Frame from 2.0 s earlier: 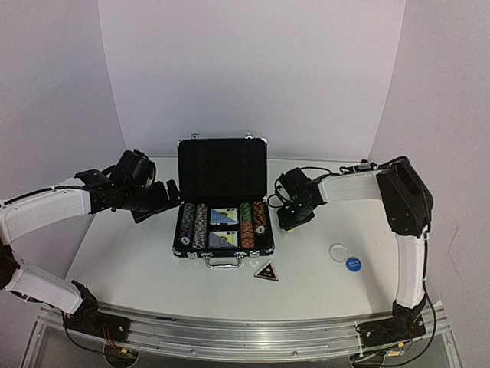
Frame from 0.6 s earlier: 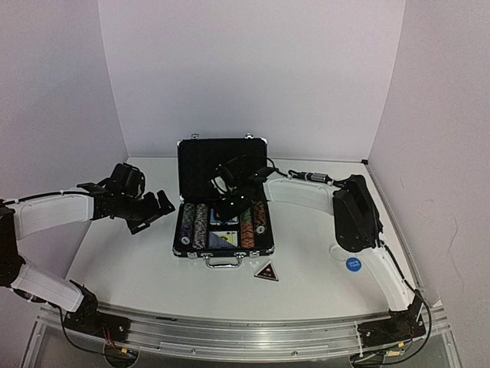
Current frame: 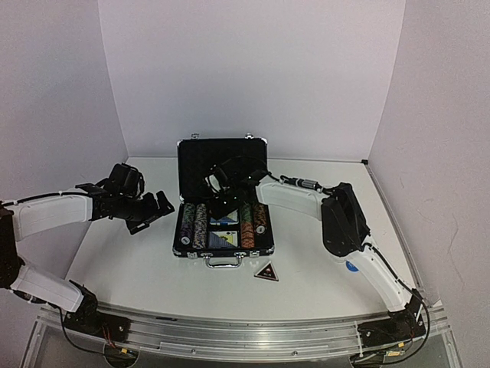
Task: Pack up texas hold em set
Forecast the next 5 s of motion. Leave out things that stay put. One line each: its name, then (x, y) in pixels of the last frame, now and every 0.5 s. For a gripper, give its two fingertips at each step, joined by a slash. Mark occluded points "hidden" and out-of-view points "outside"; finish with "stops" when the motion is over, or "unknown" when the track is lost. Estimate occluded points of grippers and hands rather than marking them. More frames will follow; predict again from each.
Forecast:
blue small blind button: (354, 265) (354, 265) (354, 265) (354, 265) (354, 265) (354, 265) (354, 264) (353, 264) (352, 264) (341, 254) (292, 222)
robot's left gripper: (148, 223)/(172, 209) (149, 224)/(173, 210) (150, 224)/(173, 210) (153, 213)/(176, 199) (159, 216)/(182, 202) (161, 217)/(184, 203) (161, 216)/(184, 202) (161, 216)/(184, 202) (162, 216)/(185, 202) (162, 214)/(184, 200) (160, 213)/(182, 198)
robot's right gripper: (210, 214)/(220, 208) (209, 216)/(224, 208) (211, 220)/(233, 208) (286, 201)/(315, 199) (339, 256)/(367, 258) (342, 270)/(364, 273) (343, 265)/(364, 268) (342, 260)/(360, 264) (345, 261)/(358, 264) (346, 255)/(359, 258) (275, 216)/(288, 215)

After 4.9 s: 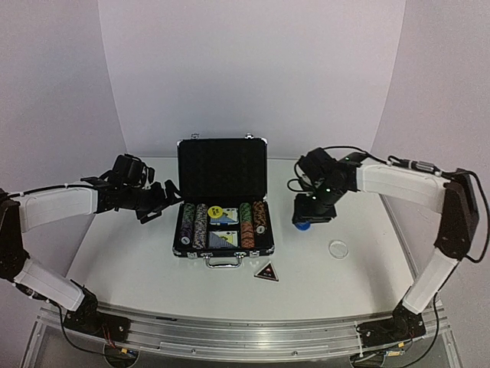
blue small blind button: (302, 224) (248, 216) (230, 213) stops
robot's left gripper: (161, 212)/(183, 198) (153, 213)/(175, 198) (150, 215)/(173, 201) (150, 215)/(173, 201) (150, 215)/(173, 201) (151, 215)/(174, 201) (150, 217)/(173, 202) (153, 223)/(176, 208) (152, 224)/(175, 210) (151, 224)/(174, 211) (152, 228)/(174, 216)
robot's right gripper: (294, 221)/(308, 221) (233, 215)/(244, 211) (226, 219)/(236, 215) (225, 217)/(237, 211) (222, 215)/(238, 207) (228, 203)/(252, 193) (266, 264)/(293, 252) (256, 275)/(284, 265) (250, 272)/(277, 266) (250, 273)/(276, 269) (249, 271)/(274, 270)

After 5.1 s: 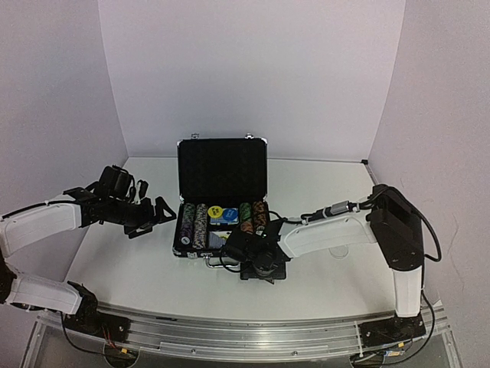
triangular all-in marker: (266, 274) (264, 274) (268, 273) hidden (222, 233) (220, 236) stops
robot's right gripper: (250, 271)/(274, 271) (252, 271)/(272, 272) (254, 272)/(273, 272) (227, 248)/(247, 245) (213, 233)/(230, 229) (210, 236)/(227, 232) (208, 238)/(224, 234) (207, 239)/(228, 234) (205, 241)/(229, 235) (201, 244)/(226, 238) (211, 219)/(242, 214)

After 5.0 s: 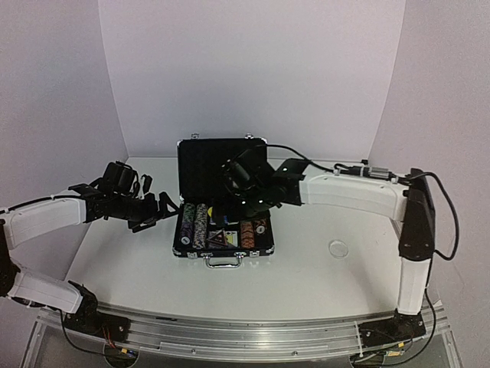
clear round dealer button: (338, 249) (338, 249) (338, 249) (340, 250) (339, 250) (328, 249) (264, 220) (230, 221) stops
robot's left gripper: (155, 222)/(178, 211) (154, 221)/(177, 209) (154, 220)/(176, 207) (154, 220)/(176, 207) (153, 220)/(175, 206) (152, 219)/(174, 205) (148, 218)/(170, 204) (146, 220)/(169, 207) stops
robot's right gripper: (215, 217)/(246, 212) (321, 220)/(349, 226) (326, 243)/(353, 248) (332, 246)/(350, 250) (332, 247)/(350, 250) (326, 252)/(343, 254) (256, 206)/(275, 206) (216, 222)/(232, 218) (219, 223)/(235, 219) (223, 223)/(239, 219) (223, 221)/(239, 217)

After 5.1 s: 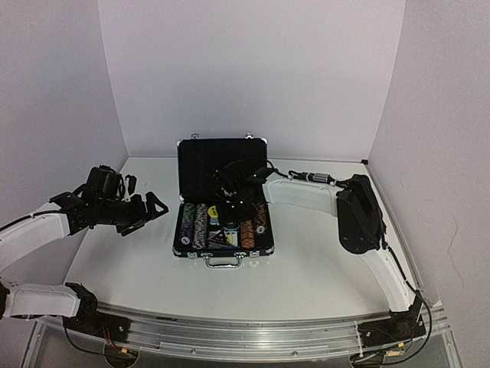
black poker case: (223, 199) (223, 199) (223, 199) (223, 199) (223, 199) (223, 199) (223, 199) (223, 199) (223, 209) (223, 219) (223, 228)
robot's left gripper: (143, 223)/(166, 210) (144, 225)/(167, 212) (145, 225)/(168, 213) (145, 226)/(168, 214) (146, 224)/(169, 212) (155, 186)/(177, 171) (159, 154)/(172, 136) (177, 166)/(188, 149) (188, 178)/(202, 164) (180, 197)/(197, 184) (169, 208)/(188, 195)
robot's right gripper: (223, 221)/(239, 217) (223, 220)/(239, 216) (222, 220)/(238, 216) (220, 222)/(238, 218) (220, 220)/(243, 214) (256, 171)/(283, 171) (281, 134)/(299, 147) (270, 152)/(285, 166) (261, 165)/(274, 177) (258, 186)/(274, 196) (269, 199)/(287, 208)

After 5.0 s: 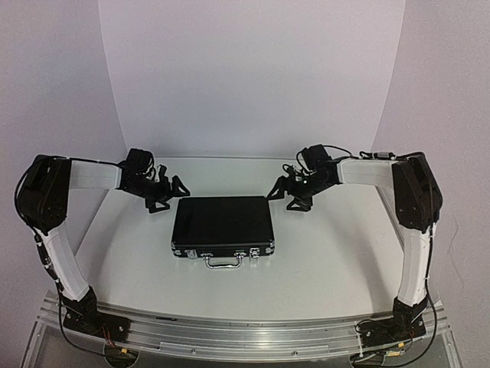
black poker case: (223, 228) (227, 227) (230, 226) (241, 225) (242, 225) (244, 224) stops
robot's left gripper: (169, 206)/(189, 194) (165, 239)/(182, 229) (180, 243)/(190, 237) (198, 246)/(207, 241) (198, 246)/(207, 241) (199, 245)/(208, 241) (200, 245)/(209, 240) stops
robot's right gripper: (269, 198)/(287, 208) (263, 226)/(282, 232) (273, 234)/(291, 238) (282, 237)/(298, 240) (288, 242)/(299, 243) (288, 248)/(299, 249) (287, 247)/(297, 248) (287, 242)/(296, 243) (290, 245)/(301, 247) (234, 231)/(242, 231) (222, 246)/(228, 245)

